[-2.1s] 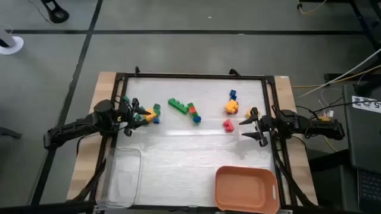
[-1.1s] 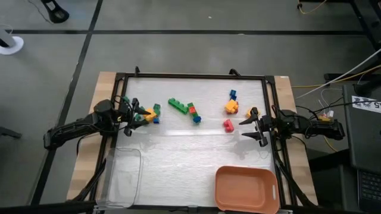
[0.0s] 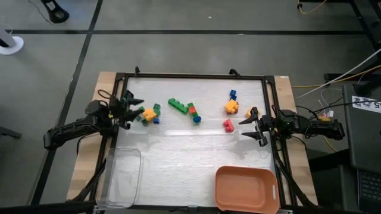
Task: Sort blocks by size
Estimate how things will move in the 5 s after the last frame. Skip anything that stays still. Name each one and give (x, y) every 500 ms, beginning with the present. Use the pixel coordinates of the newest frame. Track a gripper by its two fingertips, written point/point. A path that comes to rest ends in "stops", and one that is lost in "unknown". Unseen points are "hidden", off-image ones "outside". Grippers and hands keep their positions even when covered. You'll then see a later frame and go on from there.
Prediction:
clear plastic container: (121, 178) (121, 178) (121, 178) (121, 178) (121, 178) (121, 178) (121, 178) (122, 176) (122, 173) (122, 171) (123, 170)
robot's left gripper: (144, 102)/(144, 109) (144, 96)/(145, 103) (149, 89)/(152, 94) (128, 96)/(134, 100) (122, 99)/(129, 100) (122, 99)/(129, 99) (124, 103)/(131, 101) (125, 104)/(132, 101) (123, 101)/(130, 98) (124, 101)/(130, 98) (128, 100)/(132, 98)

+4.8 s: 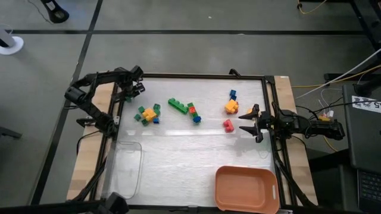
small green block: (127, 99) hidden hidden hidden hidden (135, 164) (131, 164) stops
robot's left gripper: (127, 100)/(132, 98) (130, 97)/(132, 97) (141, 102)/(143, 102) (130, 130)/(132, 130) (128, 150)/(130, 151) (125, 156)/(130, 158) (140, 154)/(143, 156) (151, 130)/(154, 132) (133, 113)/(138, 115) stops

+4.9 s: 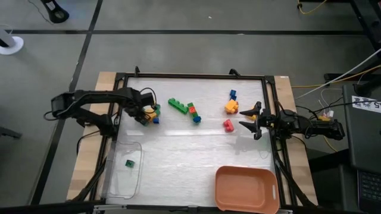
small green block: hidden hidden hidden hidden hidden hidden hidden (130, 160) (133, 166) (135, 171) (135, 171)
robot's left gripper: (135, 114)/(138, 118) (136, 114)/(140, 118) (135, 114)/(139, 118) (136, 116)/(140, 119) (134, 117)/(135, 119) (141, 112)/(142, 114) (132, 143)/(134, 144) (120, 155)/(125, 157) (135, 153)/(138, 156) (141, 145)/(143, 149) (141, 145)/(144, 149)
robot's right gripper: (239, 122)/(239, 113) (239, 122)/(239, 113) (239, 122)/(239, 113) (239, 122)/(239, 113) (239, 122)/(239, 113) (239, 120)/(240, 111) (234, 119)/(234, 110) (217, 121)/(218, 112) (204, 123)/(204, 113) (198, 123)/(197, 114) (197, 123)/(196, 114)

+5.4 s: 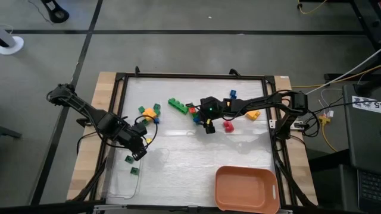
small green block: (129, 159) (129, 159) (129, 159) (129, 159) (129, 159) (129, 159) (129, 159) (126, 158) (122, 156) stops
small blue block: (197, 119) (196, 119) (196, 119) (189, 120) (172, 138) (154, 159) (140, 161) (137, 162) (137, 165) stops
robot's left gripper: (141, 145)/(144, 149) (142, 143)/(145, 147) (143, 142)/(145, 146) (145, 139)/(147, 143) (149, 125)/(152, 129) (150, 117)/(153, 121) (150, 112)/(154, 116) (150, 110)/(154, 114) (150, 110)/(154, 114) (150, 109)/(154, 113) (149, 107)/(152, 111)
robot's right gripper: (197, 123)/(196, 115) (197, 121)/(196, 118) (196, 121)/(196, 117) (190, 121)/(189, 117) (172, 141)/(171, 137) (155, 162)/(153, 157) (138, 163)/(136, 158) (137, 160)/(136, 155) (137, 158)/(136, 150) (148, 155)/(146, 145) (181, 139)/(178, 129)

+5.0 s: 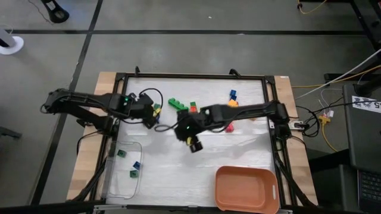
robot's left gripper: (149, 107)/(152, 111) (150, 104)/(153, 107) (157, 103)/(160, 106) (157, 103)/(160, 106) (157, 103)/(160, 106) (157, 103)/(160, 106) (158, 102)/(161, 106) (177, 107)/(178, 112) (189, 110)/(190, 115) stops
robot's right gripper: (181, 139)/(178, 129) (200, 114)/(199, 105) (200, 108)/(200, 100) (193, 113)/(192, 105) (192, 114)/(192, 106) (192, 112)/(192, 107) (192, 109)/(192, 109) (198, 113)/(198, 108) (208, 110)/(207, 105) (208, 107)/(208, 102) (211, 109)/(211, 104)

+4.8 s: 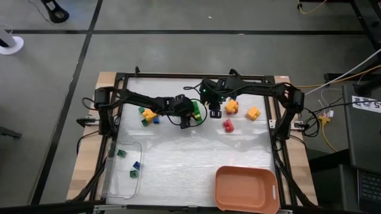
small red-orange block: hidden hidden (190, 115) (170, 128) (150, 142) hidden (117, 165) stops
robot's left gripper: (190, 109)/(191, 115) (188, 109)/(189, 116) (189, 113)/(190, 117) (183, 116)/(183, 120) (149, 142)/(150, 146) (131, 152)/(133, 158) (131, 150)/(132, 157) (132, 150)/(131, 157) (132, 150)/(131, 157) (136, 144)/(136, 151) (147, 121)/(150, 128)
robot's right gripper: (210, 108)/(210, 103) (212, 109)/(212, 104) (212, 109)/(212, 104) (212, 109)/(212, 105) (205, 110)/(206, 105) (204, 111)/(206, 107) (197, 110)/(200, 108) (197, 106)/(200, 103) (196, 109)/(200, 107) (194, 107)/(195, 107) (193, 114)/(194, 114)

